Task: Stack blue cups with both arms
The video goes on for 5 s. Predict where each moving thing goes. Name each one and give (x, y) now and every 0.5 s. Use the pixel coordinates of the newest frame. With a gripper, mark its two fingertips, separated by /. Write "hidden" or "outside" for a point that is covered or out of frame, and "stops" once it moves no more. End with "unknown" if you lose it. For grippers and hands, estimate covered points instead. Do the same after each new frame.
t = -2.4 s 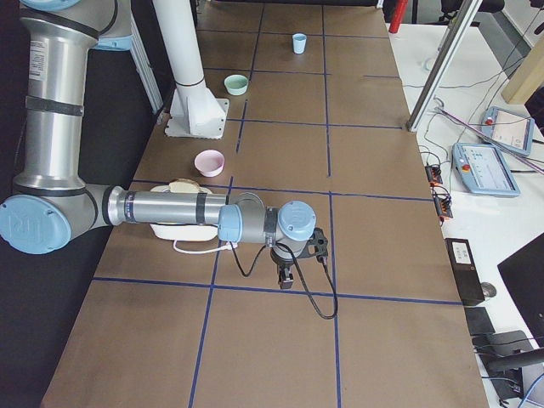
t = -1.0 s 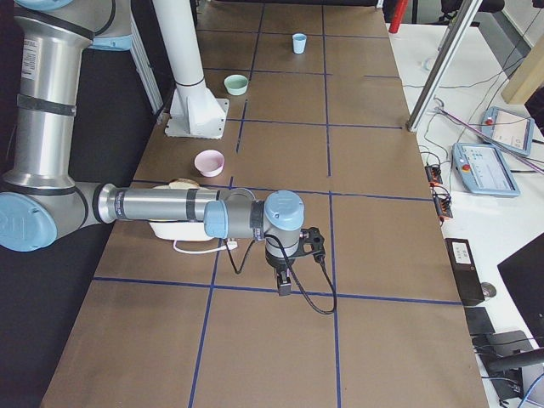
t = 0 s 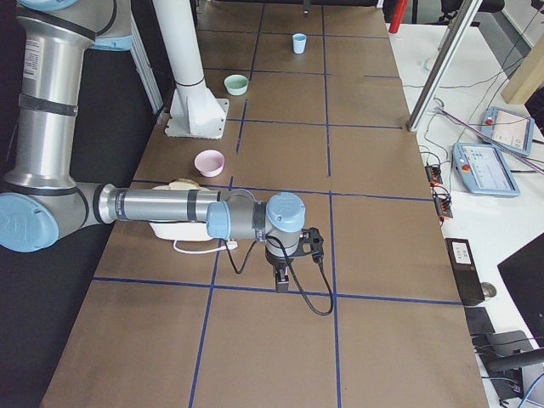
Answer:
light blue cup: (299, 43) (299, 43) (299, 43) (299, 43) (301, 59) (302, 76) (304, 93) (300, 105) (297, 115) stops
left gripper: (282, 292)/(281, 287) (282, 293)/(281, 288) (282, 293)/(281, 288) (282, 293)/(281, 288) (282, 293)/(281, 288) (282, 293)/(281, 288) (282, 293)/(281, 288) (282, 293)/(281, 288) (283, 293)/(282, 288) (285, 290)/(284, 285) (289, 282)/(289, 277)
right gripper: (306, 16)/(306, 13) (304, 24)/(304, 20) (302, 32)/(302, 28) (299, 40)/(299, 35) (301, 55)/(301, 51) (302, 72)/(302, 68) (304, 88)/(304, 84) (300, 101)/(300, 97) (297, 111)/(297, 106) (300, 108)/(300, 103) outside

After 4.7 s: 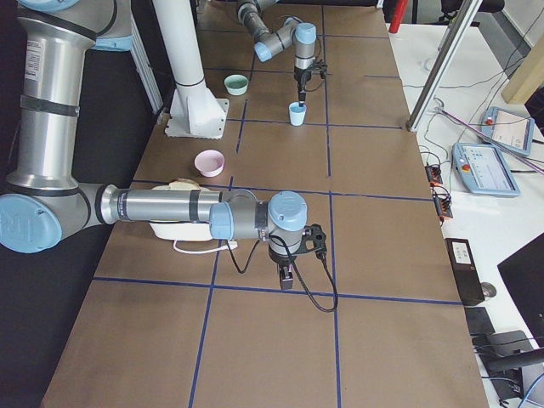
light blue cup: hidden hidden hidden (284, 231) (284, 231) (284, 231) (284, 231) (284, 229) (295, 194) (301, 163) (300, 139)
left gripper: (286, 289)/(286, 284) (292, 276)/(291, 271) (297, 264)/(296, 259) (302, 251)/(301, 246) (292, 247)/(291, 239) (286, 251)/(285, 240) (285, 252)/(284, 242) (287, 241)/(287, 237) (296, 203)/(296, 199) (301, 170)/(301, 166) (298, 145)/(298, 141)

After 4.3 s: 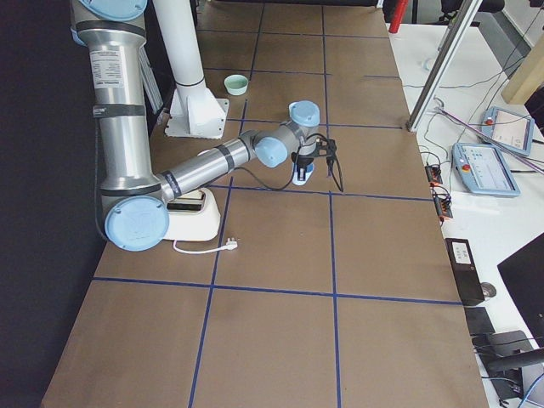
light blue cup: (302, 173) (300, 149) (299, 125) (298, 101) hidden hidden hidden (298, 110) stops
left gripper: (302, 180)/(302, 176) (299, 155)/(299, 151) (296, 130)/(297, 126) (293, 104)/(294, 101) (304, 124)/(306, 120) (316, 146)/(318, 142) (322, 175)/(325, 171) (302, 238)/(305, 235) (288, 275)/(291, 272) (280, 286)/(281, 281) (276, 291)/(277, 286)

